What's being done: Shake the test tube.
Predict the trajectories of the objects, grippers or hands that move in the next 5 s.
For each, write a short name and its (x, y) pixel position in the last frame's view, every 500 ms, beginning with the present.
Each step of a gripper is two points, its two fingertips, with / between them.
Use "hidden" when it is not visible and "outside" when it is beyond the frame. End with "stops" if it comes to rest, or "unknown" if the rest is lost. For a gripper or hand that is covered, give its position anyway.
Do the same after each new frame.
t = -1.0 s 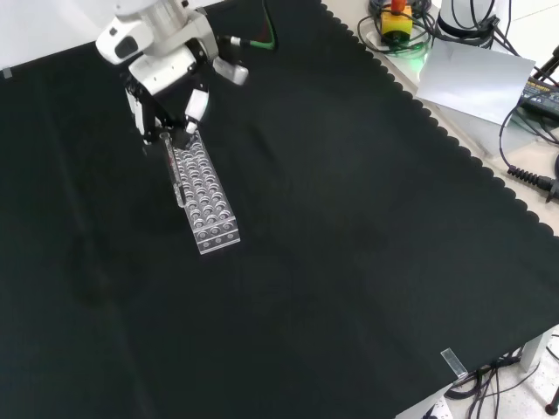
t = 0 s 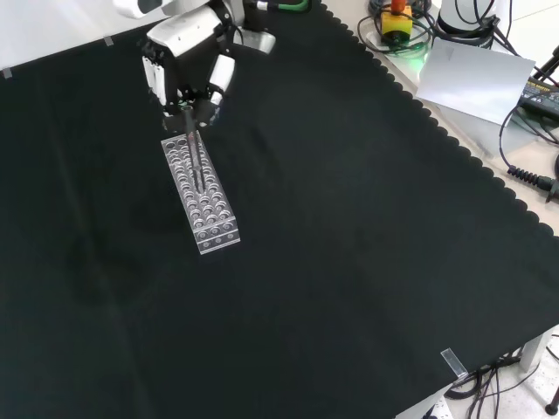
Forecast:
clear glass test tube: (194, 151) (186, 112) (179, 74) (171, 35) (175, 53) (200, 92) (210, 98) (190, 72) (174, 43) (172, 46) (183, 85)
robot gripper: (180, 123)/(197, 118) (174, 85)/(191, 82) (167, 47)/(184, 47) (161, 9)/(177, 11) (164, 24)/(182, 24) (189, 61)/(206, 58) (198, 65)/(216, 62) (179, 43)/(196, 42) (164, 17)/(181, 19) (161, 20)/(178, 22) (170, 58)/(188, 57)

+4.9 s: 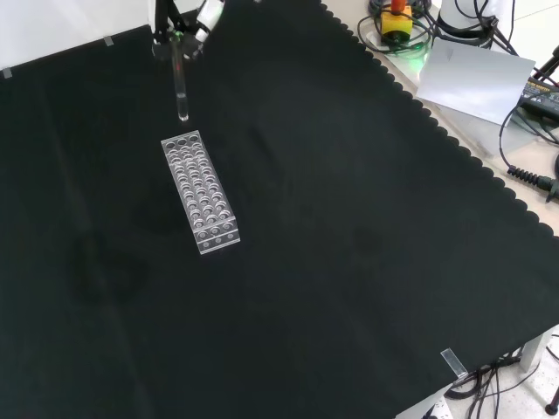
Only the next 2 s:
clear glass test tube: (180, 78) (195, 116) (185, 93) (175, 71) (165, 48)
robot gripper: (168, 51)/(185, 51) (182, 86)/(200, 82) (172, 64)/(190, 63) (162, 42)/(180, 43) (153, 20)/(169, 24)

